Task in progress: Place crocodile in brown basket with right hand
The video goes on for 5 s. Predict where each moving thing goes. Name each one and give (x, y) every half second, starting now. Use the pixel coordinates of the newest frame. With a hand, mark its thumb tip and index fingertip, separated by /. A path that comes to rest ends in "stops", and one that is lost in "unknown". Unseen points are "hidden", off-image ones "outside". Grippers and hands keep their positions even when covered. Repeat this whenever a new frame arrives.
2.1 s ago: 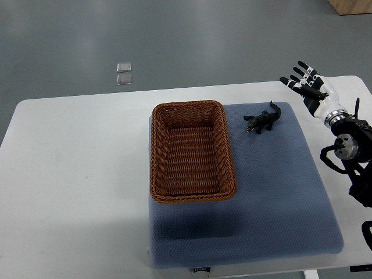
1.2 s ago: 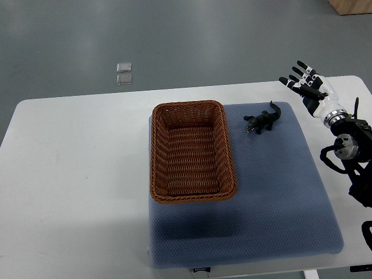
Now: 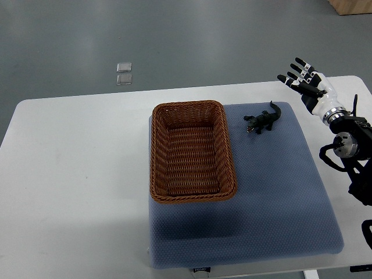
right robot hand: (278, 77)/(296, 59) (276, 79)/(292, 57) (260, 99)/(269, 65) (259, 113)/(253, 74) (261, 135)/(247, 98) (265, 131)/(245, 96) (269, 127)/(244, 96) (270, 128)/(243, 101) (267, 129)/(242, 105) (264, 133)/(242, 112) (262, 133)/(245, 119)

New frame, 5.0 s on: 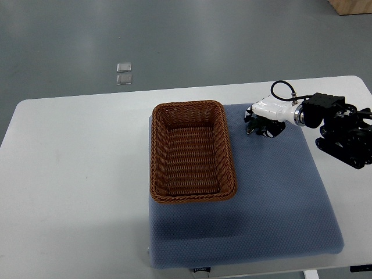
dark toy crocodile: (263, 120) (263, 120) (263, 121) (258, 118) (244, 110) (230, 102) (217, 129) (203, 156) (195, 173) stops
right robot hand: (262, 133)/(245, 119) (263, 132)/(247, 121) (263, 133)/(248, 122) (257, 130)/(242, 119) (243, 122)/(226, 110) (228, 114)/(211, 102) (216, 128)/(191, 112) (204, 143)/(171, 122) (198, 136)/(162, 106) (228, 107)/(217, 80) (259, 77)/(271, 54)

